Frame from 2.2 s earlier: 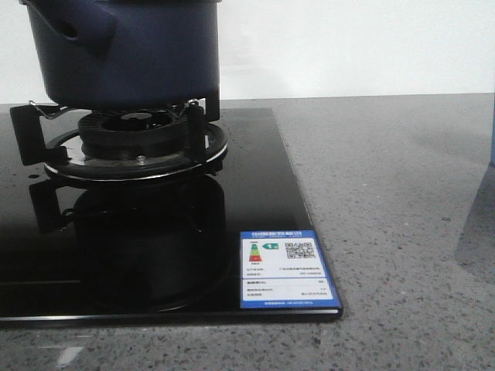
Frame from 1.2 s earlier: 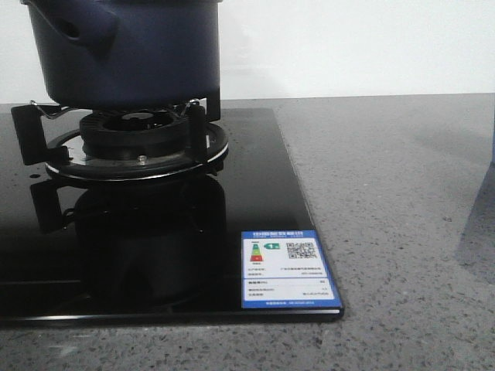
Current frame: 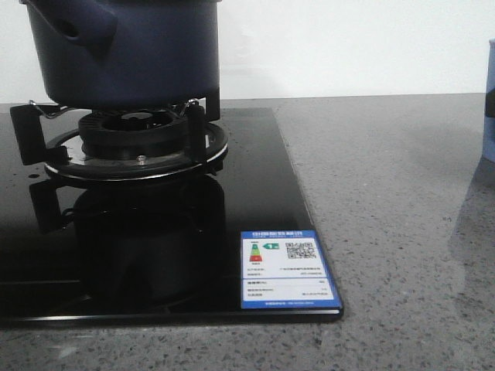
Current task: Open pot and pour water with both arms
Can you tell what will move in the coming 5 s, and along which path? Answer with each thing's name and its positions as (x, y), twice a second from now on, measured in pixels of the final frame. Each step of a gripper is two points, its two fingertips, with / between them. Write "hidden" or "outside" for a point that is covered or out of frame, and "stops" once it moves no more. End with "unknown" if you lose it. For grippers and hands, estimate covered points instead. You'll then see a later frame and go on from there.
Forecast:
light blue ribbed cup: (492, 107) (492, 106) (491, 105) (473, 50) (398, 4) (291, 2) (268, 0) hidden hidden hidden hidden

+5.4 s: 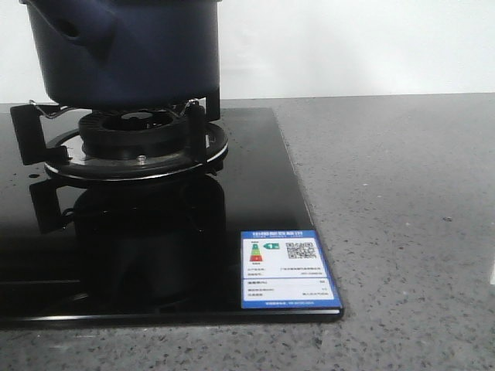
right gripper: outside outside outside outside outside (419, 92)/(458, 82) (451, 89)/(476, 81) (483, 87)/(493, 80) outside outside outside

